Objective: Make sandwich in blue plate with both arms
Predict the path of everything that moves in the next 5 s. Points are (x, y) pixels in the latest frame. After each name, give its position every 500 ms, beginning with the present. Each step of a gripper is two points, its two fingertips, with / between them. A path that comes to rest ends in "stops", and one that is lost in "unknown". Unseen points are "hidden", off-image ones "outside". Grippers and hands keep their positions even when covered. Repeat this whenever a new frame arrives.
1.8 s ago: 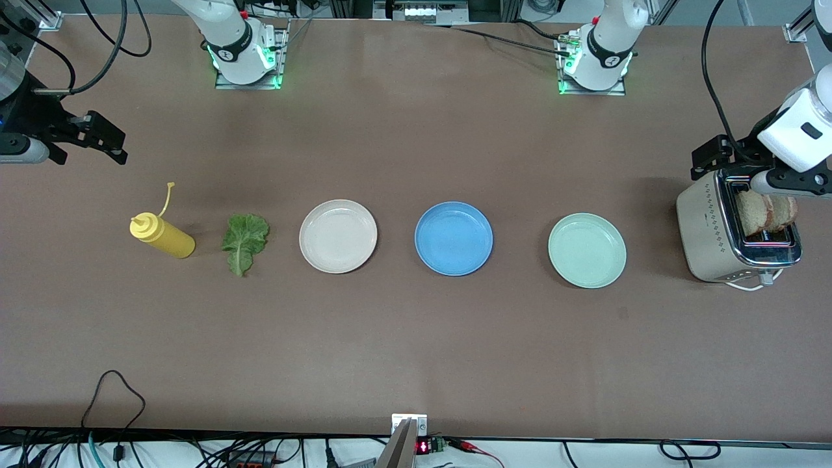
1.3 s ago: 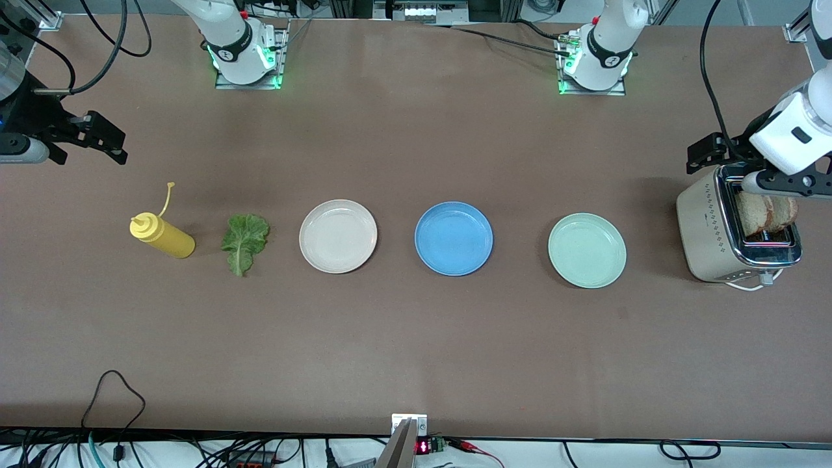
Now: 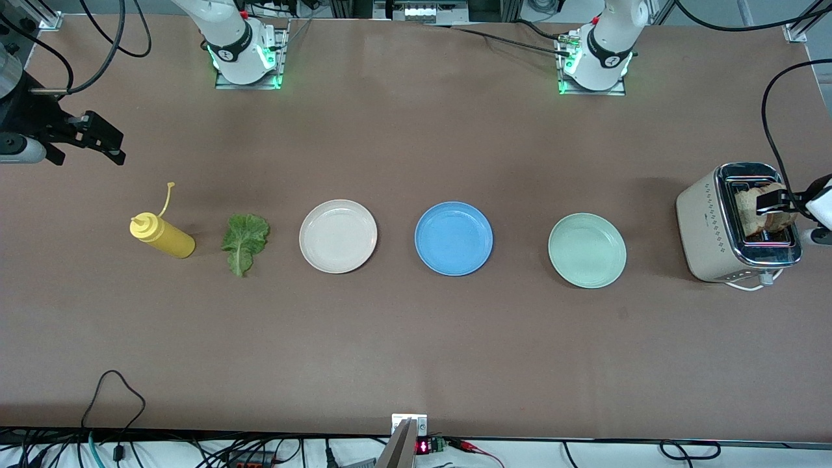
light bread slice: (753, 213) (753, 213) (753, 213) (753, 213) (766, 194) (729, 174) (614, 189) (510, 219) (465, 239) (456, 242) (450, 233)
green lettuce leaf: (244, 242) (244, 242) (244, 242) (244, 242) (244, 242) (244, 242) (244, 242) (244, 242) (244, 241) (242, 242) (226, 254)
robot's left gripper: (758, 211)/(807, 215) (744, 211)/(783, 216) (746, 207)/(768, 210) (753, 206)/(757, 207) (781, 184)/(785, 185) (757, 161)/(761, 162) (628, 179)/(631, 180) (522, 213)/(524, 214) (478, 236)/(479, 237) (470, 236)/(471, 236) (463, 228)/(464, 229)
robot's right gripper: (64, 161)/(120, 161) (66, 159)/(121, 159) (66, 158)/(122, 158) (67, 158)/(122, 158) (97, 171)/(148, 170) (165, 231)/(208, 227) (205, 258)/(242, 254) (219, 265)/(252, 262) (232, 266)/(240, 265) (232, 268)/(233, 268) (213, 280)/(215, 280)

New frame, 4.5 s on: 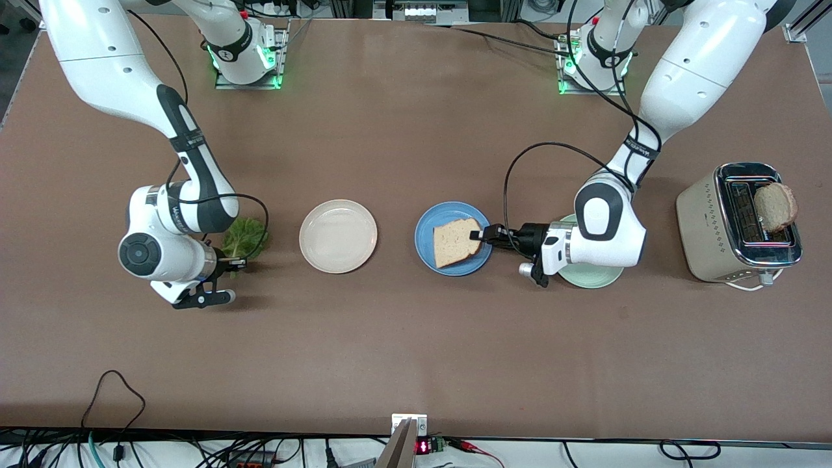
light bread slice: (456, 242) (450, 233) (439, 229) (442, 231) stops
green lettuce leaf: (242, 242) (226, 254) (247, 241) (311, 237) (375, 233) (439, 229) (449, 230) stops
robot's left gripper: (470, 236)/(471, 236) (463, 228)/(464, 229) (453, 224)/(454, 225) (458, 225)/(470, 234) (497, 213)/(519, 232) (573, 215)/(604, 235) (632, 220)/(675, 241) (664, 201)/(714, 223) (661, 203)/(714, 214) stops
robot's right gripper: (232, 268)/(233, 268) (213, 280)/(215, 280) (248, 264)/(249, 263) (324, 233)/(325, 232) (400, 221)/(401, 220) (450, 227)/(451, 226) (456, 235)/(462, 224) (416, 262)/(436, 230) (298, 282)/(330, 247) (215, 231)/(247, 192) (128, 219)/(150, 174)

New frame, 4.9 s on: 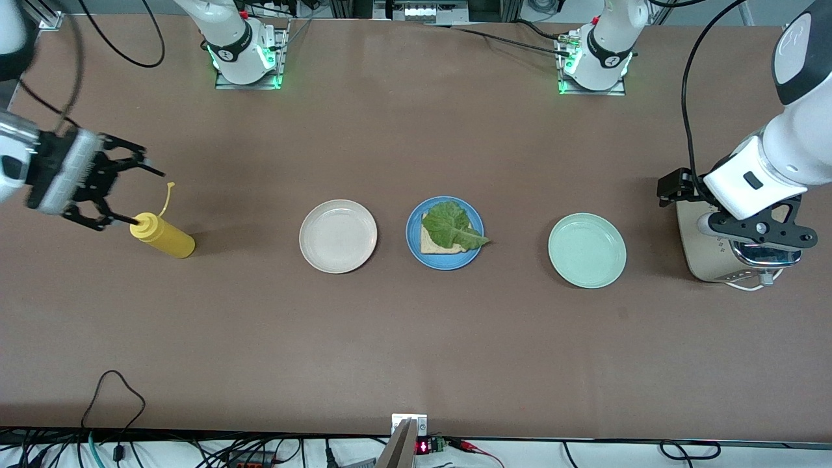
yellow mustard bottle: (162, 234) (162, 234) (162, 234) (162, 234) (162, 234) (162, 235) (169, 243) (216, 244) (263, 245) (305, 241) (334, 224)
robot's right gripper: (138, 221)/(161, 177) (96, 213)/(108, 170) (111, 226)/(121, 189) (140, 251)/(150, 218) (157, 257)/(166, 224) (174, 256)/(180, 228) (183, 256)/(186, 239) (219, 270)/(218, 252) (263, 269)/(262, 250) (295, 258)/(294, 239) (335, 240)/(334, 222)

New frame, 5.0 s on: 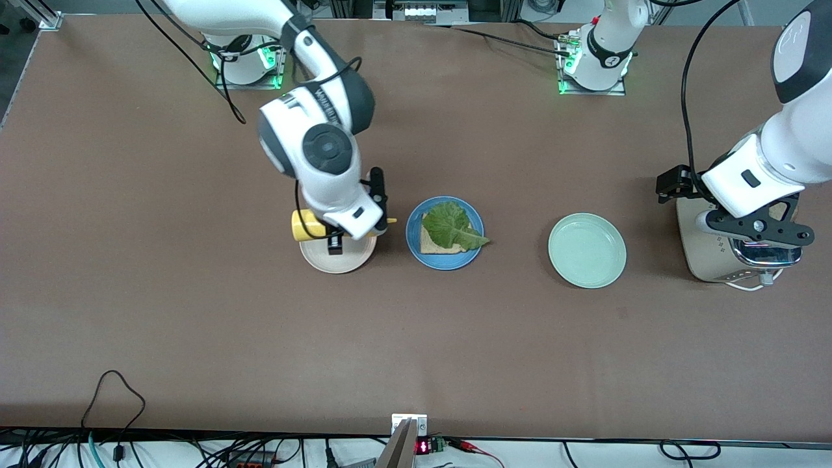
bread slice with brown crust: hidden hidden hidden (776, 208) (776, 208) (776, 207) (774, 205) (781, 200) (801, 185) (741, 195) (626, 199)
yellow mustard bottle: (334, 224) (363, 211) (343, 214) (307, 221) (251, 233) (220, 242) (220, 248) (217, 251) stops
robot's left gripper: (662, 198)/(716, 208) (663, 197)/(717, 206) (700, 201)/(754, 206) (745, 211)/(795, 208) (784, 211)/outside (778, 208)/(817, 211) (776, 207)/(791, 209) (785, 200)/(791, 201) (820, 175)/(827, 176) (752, 183)/(759, 185) (610, 179)/(614, 182)
robot's right gripper: (335, 240)/(334, 222) (356, 228)/(355, 211) (351, 228)/(350, 212) (297, 240)/(299, 220) (254, 247)/(254, 226) (233, 255)/(232, 236) (238, 261)/(239, 244) (232, 266)/(234, 242) (196, 267)/(201, 233) (148, 261)/(150, 225) (106, 260)/(116, 219)

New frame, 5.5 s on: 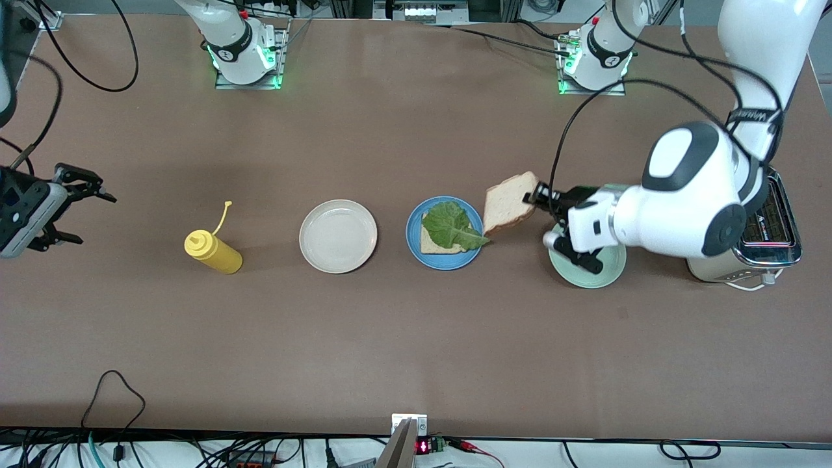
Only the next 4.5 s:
bread slice with brown crust: (511, 203) (465, 227) (449, 230) (447, 231) (445, 235) stops
robot's left gripper: (523, 199)/(526, 201) (477, 225)/(478, 227) (465, 227)/(466, 228) (465, 230)/(466, 231) (465, 230)/(469, 235) (476, 226)/(488, 238) (510, 210)/(535, 225) (575, 201)/(611, 221) (638, 194)/(685, 208) (697, 177)/(751, 184)
robot's right gripper: (81, 238)/(112, 200) (70, 195)/(119, 173) (65, 148)/(119, 143) (72, 137)/(127, 132) (81, 137)/(135, 132) (84, 137)/(138, 131) (75, 140)/(130, 135) (59, 145)/(116, 142) stops

